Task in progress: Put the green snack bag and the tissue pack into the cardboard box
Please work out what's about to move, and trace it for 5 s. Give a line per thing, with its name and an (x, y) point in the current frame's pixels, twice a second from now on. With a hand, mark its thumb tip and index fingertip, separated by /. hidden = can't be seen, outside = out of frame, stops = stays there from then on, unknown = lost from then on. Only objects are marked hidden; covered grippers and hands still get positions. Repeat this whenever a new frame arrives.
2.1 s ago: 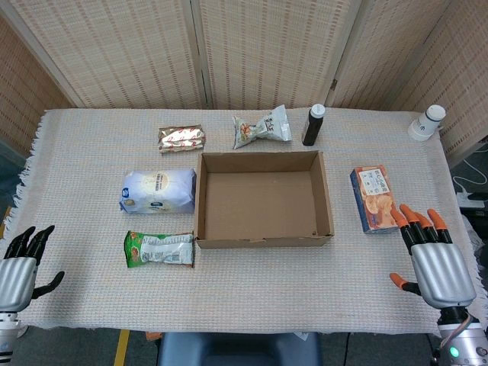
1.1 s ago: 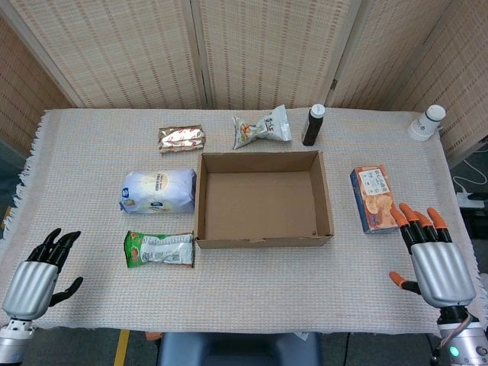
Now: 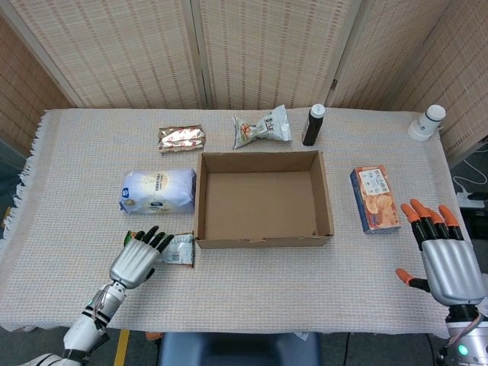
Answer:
green snack bag: (159, 249) (159, 249) (159, 249) (157, 247) (156, 246) (144, 225) (199, 197) (258, 199) (267, 206) (252, 219) (252, 219)
left robot hand: (153, 270)/(173, 236) (153, 267)/(173, 230) (155, 264)/(172, 226) (151, 262)/(161, 234) (146, 258)/(155, 233) (130, 241)/(139, 210) (184, 214)/(199, 183) (251, 215)/(268, 185) (264, 211)/(283, 173) (236, 206)/(257, 159) (186, 202)/(204, 157)
right robot hand: (397, 270)/(403, 204) (399, 268)/(404, 203) (400, 267)/(406, 202) (400, 268)/(406, 202) (401, 267)/(408, 201) (399, 268)/(405, 202) (404, 265)/(413, 198) (407, 265)/(418, 198) (410, 265)/(422, 198) (408, 265)/(418, 199) (403, 267)/(411, 201)

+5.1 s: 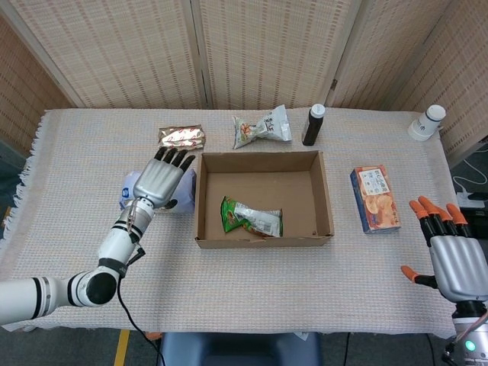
pale blue tissue pack: (158, 191) (158, 191) (158, 191) (158, 191) (155, 193) (149, 173) (191, 157) (243, 152) (274, 169) (263, 191) (268, 192)
left robot hand: (176, 201)/(194, 156) (165, 209)/(180, 166) (156, 208)/(167, 166) (152, 207)/(162, 168) (146, 206)/(154, 172) (137, 187)/(146, 153) (176, 173)/(188, 135) (225, 168)/(239, 127) (256, 183)/(270, 142) (239, 185)/(254, 133) (194, 173)/(205, 119)
right robot hand: (403, 268)/(410, 201) (404, 266)/(413, 200) (405, 265)/(414, 200) (406, 265)/(415, 199) (406, 264)/(416, 199) (406, 264)/(417, 198) (408, 264)/(420, 197) (410, 264)/(424, 197) (414, 264)/(428, 196) (412, 264)/(426, 197) (406, 267)/(417, 200)

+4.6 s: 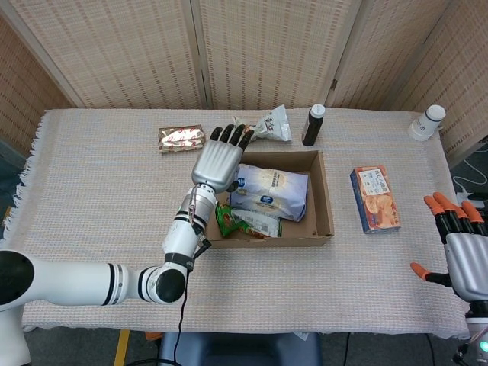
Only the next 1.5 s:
left robot hand: (237, 183)/(252, 131) (183, 170)/(194, 116) (109, 205)/(111, 152) (57, 252)/(53, 204)
right robot hand: (411, 264)/(425, 197) (404, 268)/(415, 201) (396, 274)/(402, 207) (388, 280)/(391, 214)

